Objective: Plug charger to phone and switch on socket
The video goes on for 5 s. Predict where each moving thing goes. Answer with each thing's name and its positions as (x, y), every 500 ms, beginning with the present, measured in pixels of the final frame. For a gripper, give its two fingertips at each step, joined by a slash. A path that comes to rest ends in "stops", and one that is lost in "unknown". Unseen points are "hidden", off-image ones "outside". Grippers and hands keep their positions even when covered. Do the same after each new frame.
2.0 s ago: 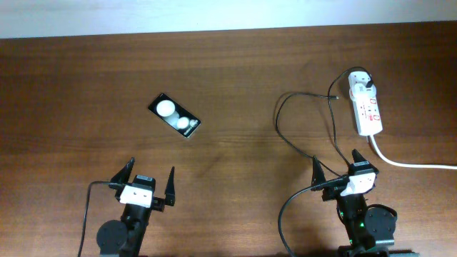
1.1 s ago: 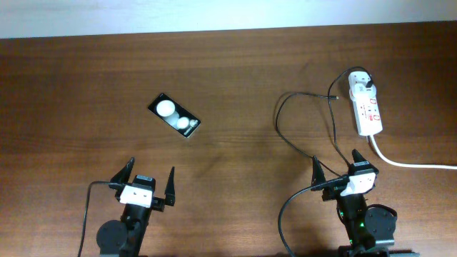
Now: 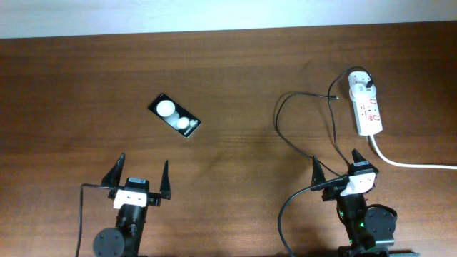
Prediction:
robot's left gripper: (125, 155)/(166, 161) (146, 156)/(183, 171) (142, 154)/(181, 171) (135, 155)/(176, 170) (126, 148)/(168, 159) (119, 143)/(162, 152) (118, 142)/(161, 151) (119, 122)/(161, 127) (125, 134)/(163, 132) (109, 127)/(149, 120) (143, 94)/(176, 78)

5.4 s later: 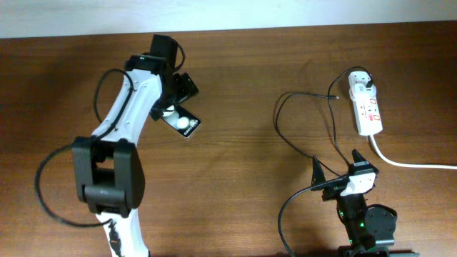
black Galaxy phone: (174, 115) (174, 115) (174, 115) (176, 116) (165, 122) (170, 136) (189, 156) (210, 146) (228, 138) stops
robot's left gripper: (163, 111)/(190, 93) (164, 122)/(185, 101) (164, 121)/(186, 101) (169, 123)/(186, 109) (153, 120)/(174, 103) (153, 138)/(177, 123) (178, 163)/(200, 149) (200, 159)/(219, 142) (222, 143)/(234, 123) stops

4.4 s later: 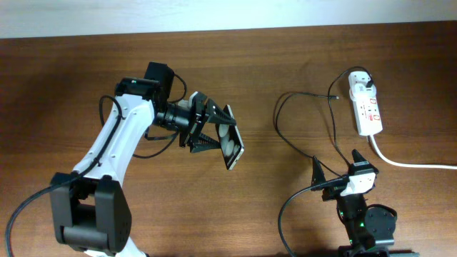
black Galaxy phone: (229, 137) (230, 137) (225, 139) (216, 142) (214, 143) (214, 143) (214, 143) (215, 142) (218, 141) (220, 143) (222, 145)
robot's left gripper: (223, 143)/(234, 122) (223, 143)/(234, 122) (223, 143)/(234, 122) (205, 147)/(223, 131) (205, 147)/(222, 131) (205, 147)/(222, 131) (205, 149)/(221, 130) (204, 147)/(219, 127) (210, 146)/(223, 124) (208, 150)/(226, 118) (151, 147)/(184, 136)
robot's right gripper: (316, 157)/(353, 151) (315, 157)/(353, 151) (315, 157)/(353, 151) (305, 161)/(329, 156) (293, 171)/(305, 171) (297, 157)/(318, 164) (295, 157)/(312, 166) (252, 162)/(275, 162) (213, 143)/(225, 144) (218, 149)/(218, 149) (230, 147)/(230, 147)

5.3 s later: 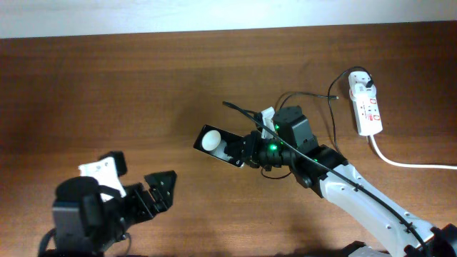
black Galaxy phone: (223, 146) (223, 152) (223, 157) (219, 156) (214, 154) (212, 154) (216, 156) (225, 169) (228, 172) (228, 167) (228, 156)
robot's left gripper: (138, 187)/(171, 175) (191, 171)/(196, 144) (200, 158)/(206, 133) (203, 161)/(208, 135) (204, 153)/(202, 141) (201, 146)/(201, 145) (196, 138)/(196, 138) (228, 168)/(228, 167) (228, 167)/(228, 167) (227, 162)/(227, 162) (229, 151)/(229, 150)
robot's right gripper: (227, 150)/(228, 150) (227, 153)/(227, 153) (227, 161)/(227, 161) (230, 140)/(230, 140) (208, 155)/(208, 155) (206, 148)/(210, 159) (288, 188)/(293, 192) (309, 200)/(309, 200) (320, 179)/(320, 179) (377, 116)/(377, 116) (384, 122)/(384, 122)

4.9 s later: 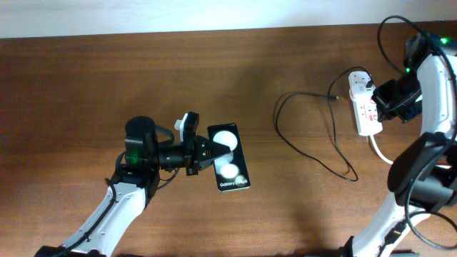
black Galaxy phone: (228, 157) (228, 151) (228, 151) (228, 151) (228, 151) (228, 151) (228, 151) (228, 153) (228, 154) (226, 143) (228, 148)
black charger cable: (321, 124) (321, 124) (321, 125) (324, 128) (328, 131) (329, 131) (333, 133) (341, 138) (329, 162) (308, 170) (306, 170)
robot's left gripper: (228, 151)/(229, 150) (227, 145)/(227, 145) (227, 145)/(227, 145) (227, 145)/(227, 145) (227, 145)/(227, 145) (227, 145)/(227, 145) (227, 145)/(227, 145) (228, 147)/(228, 146) (228, 149)/(228, 148) (226, 137)/(226, 137) (228, 142)/(228, 141)
robot's right gripper: (381, 121)/(381, 121) (327, 70)/(336, 76) (298, 86)/(311, 100) (293, 106)/(294, 106) (268, 111)/(287, 113) (278, 108)/(287, 109) (283, 113)/(283, 113) (308, 116)/(309, 116) (293, 200)/(293, 200) (252, 203)/(252, 203) (249, 204)/(249, 204)

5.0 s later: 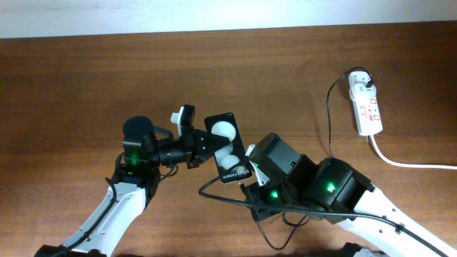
black Galaxy phone: (228, 148) (228, 148) (228, 150) (226, 143) (218, 122) (218, 124) (218, 124) stops
black charger cable: (306, 170) (303, 170) (305, 172) (303, 167) (302, 157) (301, 156) stops
robot's left gripper: (228, 142)/(228, 141) (228, 142)/(228, 142) (228, 144)/(228, 143) (222, 133)/(223, 133) (218, 118)/(218, 117) (218, 119)/(218, 118) (218, 119)/(218, 119) stops
robot's right gripper: (249, 204)/(249, 204) (242, 205)/(243, 205) (246, 210)/(247, 210) (239, 199)/(239, 199) (241, 180)/(241, 180) (238, 182)/(238, 182) (237, 181)/(237, 181) (234, 180)/(235, 180) (234, 180)/(234, 180) (231, 178)/(233, 178) (230, 179)/(233, 179)

